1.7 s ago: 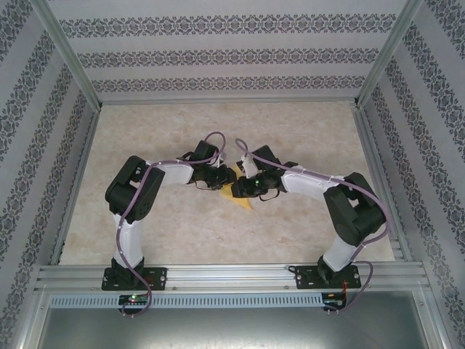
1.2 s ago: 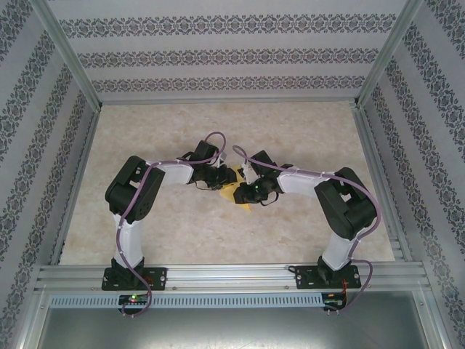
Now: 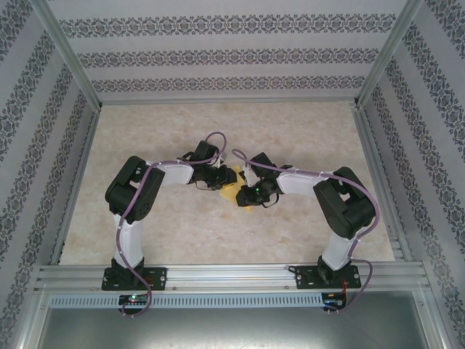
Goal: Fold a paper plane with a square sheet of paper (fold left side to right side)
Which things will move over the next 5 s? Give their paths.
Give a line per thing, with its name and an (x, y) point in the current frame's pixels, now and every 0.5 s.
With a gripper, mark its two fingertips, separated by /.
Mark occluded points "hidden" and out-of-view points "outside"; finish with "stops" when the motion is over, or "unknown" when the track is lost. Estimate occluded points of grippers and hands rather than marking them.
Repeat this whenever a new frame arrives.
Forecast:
robot's left gripper: (232, 184)/(236, 182) (232, 184)/(236, 182) (232, 184)/(236, 182) (232, 184)/(236, 182) (232, 184)/(236, 182) (232, 184)/(236, 182) (232, 185)/(237, 183) (232, 185)/(237, 183) (230, 180)/(235, 178) (241, 190)/(243, 189) (241, 190)/(242, 189)
robot's right gripper: (239, 204)/(243, 204) (240, 205)/(244, 205) (243, 207)/(246, 207) (243, 205)/(245, 205) (244, 208)/(247, 208) (245, 209)/(248, 208) (250, 208)/(251, 208) (242, 201)/(243, 201) stops

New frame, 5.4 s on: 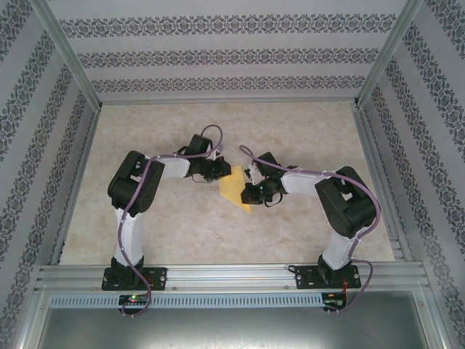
yellow paper sheet: (234, 188) (235, 188) (236, 188) (236, 188) (239, 188) (232, 165) (228, 149) (230, 150) (234, 149) (244, 149) (245, 165)
robot's left gripper: (230, 174)/(231, 173) (218, 159)/(220, 158) (204, 163)/(212, 159) (227, 185)/(234, 180) (237, 178)/(241, 174) (233, 157)/(234, 157) (224, 136)/(225, 136) (225, 138)/(225, 137) (212, 146)/(220, 140) (155, 154)/(175, 149) (143, 161)/(166, 155)
robot's right gripper: (244, 202)/(244, 202) (245, 202)/(245, 202) (243, 189)/(253, 189) (247, 187)/(265, 188) (254, 184)/(274, 185) (260, 178)/(273, 184) (237, 169)/(242, 176) (234, 168)/(235, 170) (243, 171)/(243, 171) (265, 163)/(265, 163) (258, 172)/(258, 172)

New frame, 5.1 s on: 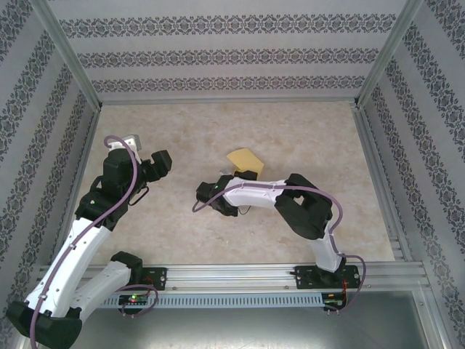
yellow paper sheet: (245, 169) (244, 178) (242, 187) (242, 191) (242, 191) (242, 191) (241, 191) (243, 190) (244, 192) stops
robot's left gripper: (143, 161)/(165, 155) (147, 162)/(170, 156) (186, 179)/(202, 173) (220, 198)/(235, 193) (236, 199)/(248, 195) (245, 196)/(248, 195) (236, 195)/(236, 195) (235, 195)/(235, 195) (235, 197)/(235, 197) (235, 201)/(235, 201) (224, 196)/(232, 194)
robot's right gripper: (257, 174)/(257, 174) (245, 222)/(248, 196) (249, 202)/(270, 187) (254, 181)/(276, 179) (258, 183)/(279, 183) (262, 185)/(282, 187) (260, 177)/(272, 181) (249, 172)/(256, 176) (248, 173)/(251, 175) (251, 177)/(253, 178) (256, 179)/(256, 179)

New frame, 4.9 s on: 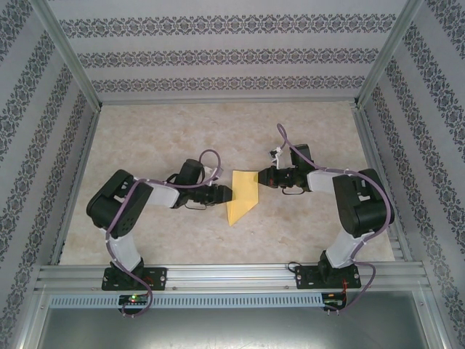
yellow paper sheet: (243, 194) (242, 196) (240, 192) (239, 192) (238, 192) (238, 192) (236, 191) (230, 190) (229, 190) stops
robot's left gripper: (229, 200)/(235, 198) (217, 193)/(228, 198) (228, 210)/(244, 221) (234, 206)/(249, 217) (234, 207)/(240, 212) (236, 208)/(238, 210) (235, 203)/(235, 203) (233, 204)/(233, 204) stops
robot's right gripper: (255, 179)/(255, 179) (255, 181)/(255, 181) (254, 176)/(254, 176) (252, 177)/(252, 177) (252, 178)/(252, 178) (250, 177)/(253, 178) (272, 163)/(285, 167) (257, 177)/(271, 184) (238, 169)/(252, 178) (221, 165)/(235, 174) (219, 167)/(235, 177)

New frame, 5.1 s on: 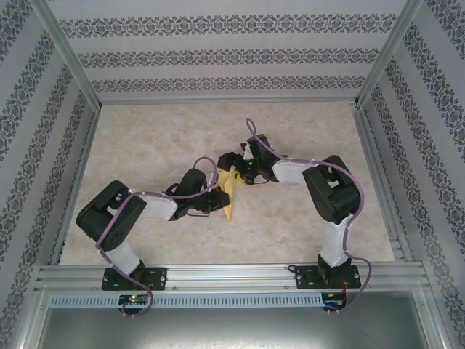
robot's left gripper: (231, 202)/(231, 201) (228, 201)/(228, 201) (226, 201)/(226, 201) (224, 202)/(225, 202) (222, 202)/(225, 201) (222, 194)/(227, 192) (220, 191)/(226, 189) (222, 191)/(223, 191) stops

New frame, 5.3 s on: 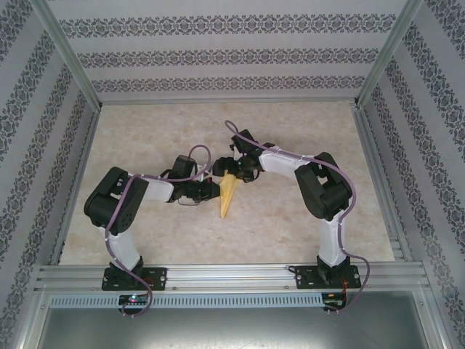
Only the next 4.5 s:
robot's right gripper: (217, 175)/(237, 178) (217, 174)/(237, 178) (217, 174)/(237, 178) (217, 174)/(237, 178) (218, 174)/(236, 178) (220, 175)/(234, 178) (220, 176)/(234, 179) (219, 176)/(233, 179) (225, 175)/(239, 179) (235, 178)/(235, 178)

